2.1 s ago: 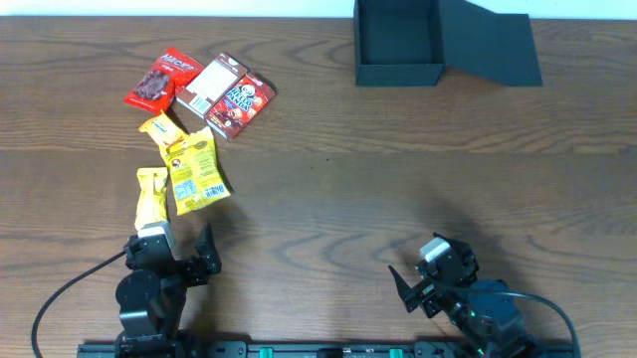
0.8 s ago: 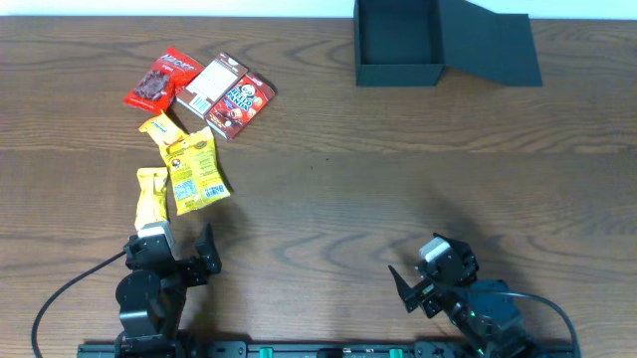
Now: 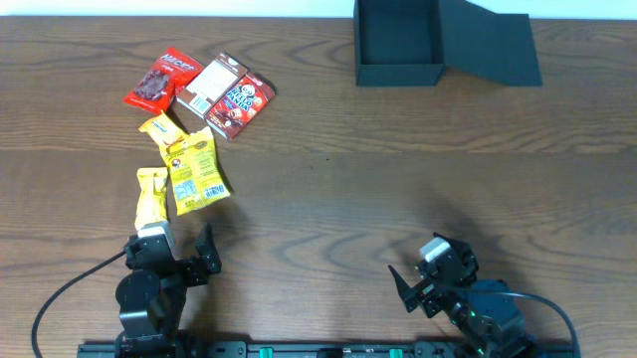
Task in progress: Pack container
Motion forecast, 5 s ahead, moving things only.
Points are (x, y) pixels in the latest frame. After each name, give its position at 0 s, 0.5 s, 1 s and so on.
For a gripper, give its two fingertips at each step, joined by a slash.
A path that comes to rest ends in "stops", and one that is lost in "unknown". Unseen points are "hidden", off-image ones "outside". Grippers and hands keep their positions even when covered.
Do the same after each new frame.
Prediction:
dark box with hinged lid: (446, 44) (446, 44) (446, 44) (446, 44) (446, 44) (446, 44) (446, 44) (446, 47) (444, 58) (442, 67) (442, 67)
robot's right gripper: (391, 267)/(433, 236) (390, 242)/(424, 237) (383, 227)/(415, 225) (350, 137)/(396, 135) (362, 32)/(409, 25) (386, 36)/(396, 35) (394, 40)/(394, 40) (395, 61)/(395, 61) (403, 84)/(403, 84) (409, 104)/(409, 104) (366, 69)/(376, 63)

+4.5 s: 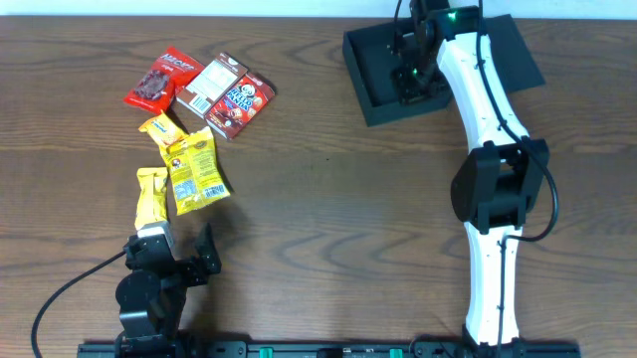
dark box with hinged lid: (442, 67) (442, 67) (442, 67) (442, 67) (438, 74) (342, 103) (338, 103) (338, 101) (340, 102) (343, 104) (348, 107)
robot's right gripper: (409, 102)/(409, 102) (372, 68)/(379, 64) (352, 84)/(373, 70) (356, 95)/(369, 86) (363, 114)/(363, 114) (326, 176)/(326, 176) (334, 175)/(335, 172) (331, 156)/(347, 122) (364, 137)/(392, 135) (372, 162)/(388, 162) (393, 161)/(400, 159)

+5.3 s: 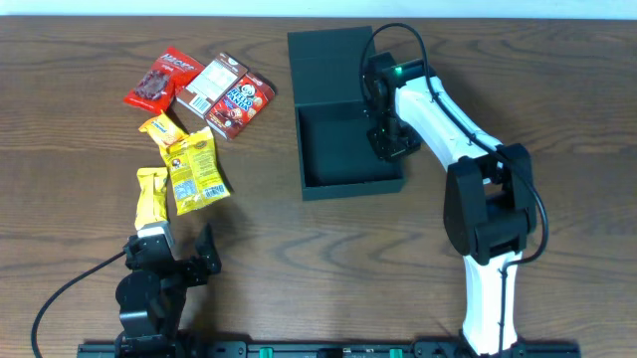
robot's left gripper: (162, 234)/(208, 227) (162, 234)/(208, 227) (161, 234)/(208, 227) (162, 234)/(208, 227) (161, 234)/(208, 227) (168, 229)/(213, 222) (187, 210)/(222, 207) (168, 183)/(209, 171) (188, 170)/(228, 159) (186, 183)/(226, 170) (194, 180)/(209, 175)
robot's right gripper: (395, 159)/(403, 156) (393, 165)/(395, 165) (390, 169)/(390, 169) (371, 171)/(413, 170) (380, 75)/(435, 70) (382, 69)/(438, 60) (440, 59)/(496, 52) (457, 88)/(503, 85) (457, 89)/(503, 84) (458, 87)/(506, 82) (459, 85)/(507, 79)

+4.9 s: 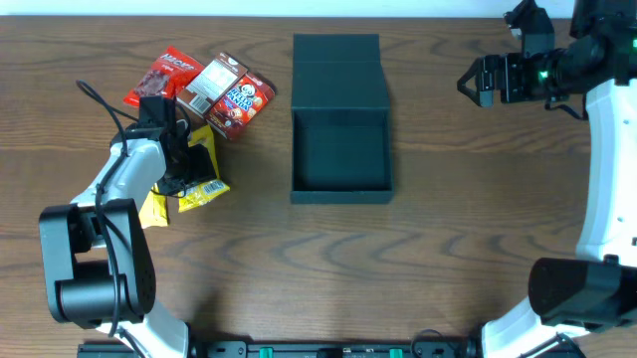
large yellow snack bag: (199, 169) (207, 164) (275, 148) (324, 145) (322, 158) stops
red Hello Panda box: (240, 105) (245, 103) (248, 102) (250, 101) (250, 101) (250, 101) (250, 101) (250, 101) (252, 102) stops
robot's left gripper: (191, 182)/(212, 174) (211, 172)/(212, 171) (277, 119)/(279, 119) (323, 153)/(324, 152) (309, 158)/(342, 155) (266, 58)/(313, 65) (180, 39)/(225, 57) (195, 67)/(233, 83) (200, 77)/(234, 98) (196, 70)/(231, 92) (197, 65)/(232, 85)

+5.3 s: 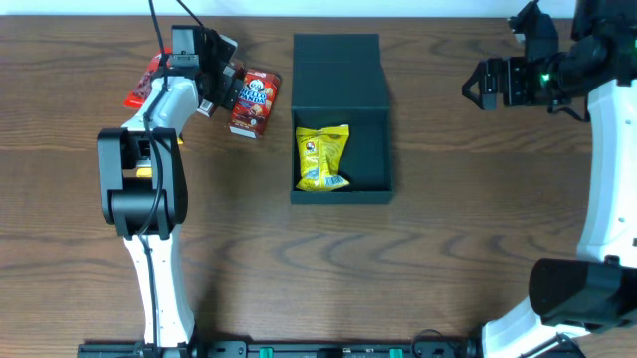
brown carton with white label: (219, 86) (218, 86) (216, 83) (216, 70) (259, 81) (337, 129) (368, 153) (370, 159) stops
robot's left gripper: (198, 71)/(233, 90) (195, 83)/(230, 96) (199, 85)/(229, 94) (193, 66)/(222, 72) (251, 87)/(281, 93) (332, 137)/(364, 142) (351, 164)/(380, 164) (346, 161)/(389, 161) (333, 130)/(352, 133) (347, 165)/(348, 165) (349, 175)/(350, 175)
robot's right gripper: (464, 91)/(513, 88) (464, 91)/(513, 88) (464, 91)/(513, 88) (464, 91)/(513, 88) (492, 94)/(546, 93) (518, 94)/(573, 98) stops

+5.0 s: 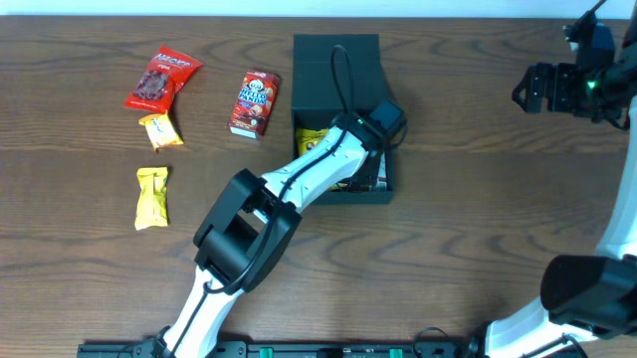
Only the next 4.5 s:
robot's left gripper: (349, 175)/(350, 175) (339, 166)/(340, 166) (361, 144)/(362, 144) (359, 164)/(360, 164) (358, 157)/(359, 157) (266, 63)/(286, 63) (210, 66)/(255, 73) (141, 63)/(188, 64) (144, 81)/(187, 82) (157, 84)/(178, 85)
robot's right gripper: (514, 95)/(568, 100) (514, 96)/(568, 100) (514, 96)/(568, 101) (514, 95)/(568, 100) (514, 95)/(568, 100) (514, 95)/(568, 100) (514, 95)/(568, 100) (511, 103)/(564, 107) (510, 106)/(563, 112) (508, 110)/(561, 119)

